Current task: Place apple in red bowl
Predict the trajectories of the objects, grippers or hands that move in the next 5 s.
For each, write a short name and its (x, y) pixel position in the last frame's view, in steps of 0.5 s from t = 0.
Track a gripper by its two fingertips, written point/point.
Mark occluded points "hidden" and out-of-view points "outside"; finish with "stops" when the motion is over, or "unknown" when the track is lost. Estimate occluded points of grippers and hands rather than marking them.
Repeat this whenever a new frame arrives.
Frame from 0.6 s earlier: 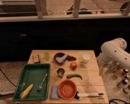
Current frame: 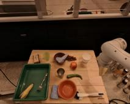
robot's right gripper: (100, 74)/(96, 60) (100, 74)/(96, 60) (99, 74)/(96, 60) (94, 73)/(90, 59) (89, 72)/(84, 59) (85, 72)/(81, 59) (84, 72)/(80, 59) (83, 71)/(78, 59) (82, 71)/(78, 59) (81, 70)/(77, 59) (80, 70)/(76, 58)

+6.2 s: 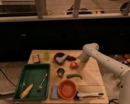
red apple: (74, 65) (74, 65) (74, 65) (74, 65) (75, 65) (75, 64) (76, 64) (76, 65) (76, 68) (76, 70) (75, 72)
robot's right gripper: (79, 69)/(76, 58) (77, 69)/(72, 59) (76, 69)/(70, 60) (73, 67)/(71, 64) (72, 65)/(72, 64) (72, 62)/(72, 61) (74, 64)/(73, 63) (75, 65)/(74, 65) (75, 68)/(74, 67) (76, 71)/(75, 71) (75, 76)/(74, 75)

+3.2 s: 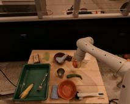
red apple: (76, 64) (76, 66) (76, 69) (76, 71) (75, 73) (75, 75) (75, 77) (75, 79) (75, 82) (75, 84) (75, 86)
robot's right gripper: (74, 64)/(73, 63) (75, 67)/(75, 66) (76, 69)/(75, 69) (76, 73)/(75, 73) (74, 77)/(74, 76) (74, 80)/(73, 79) (73, 82)/(72, 81) (73, 83)/(72, 82) (73, 84)/(72, 83) (73, 85)/(72, 84) (73, 85)/(72, 85)

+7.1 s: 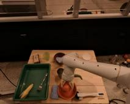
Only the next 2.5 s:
red apple: (66, 87) (66, 87) (65, 88) (65, 89) (66, 90) (69, 91)
robot's right gripper: (65, 87)/(64, 87) (66, 88)/(63, 87) (71, 89)/(58, 87) (72, 88)/(57, 86) stops

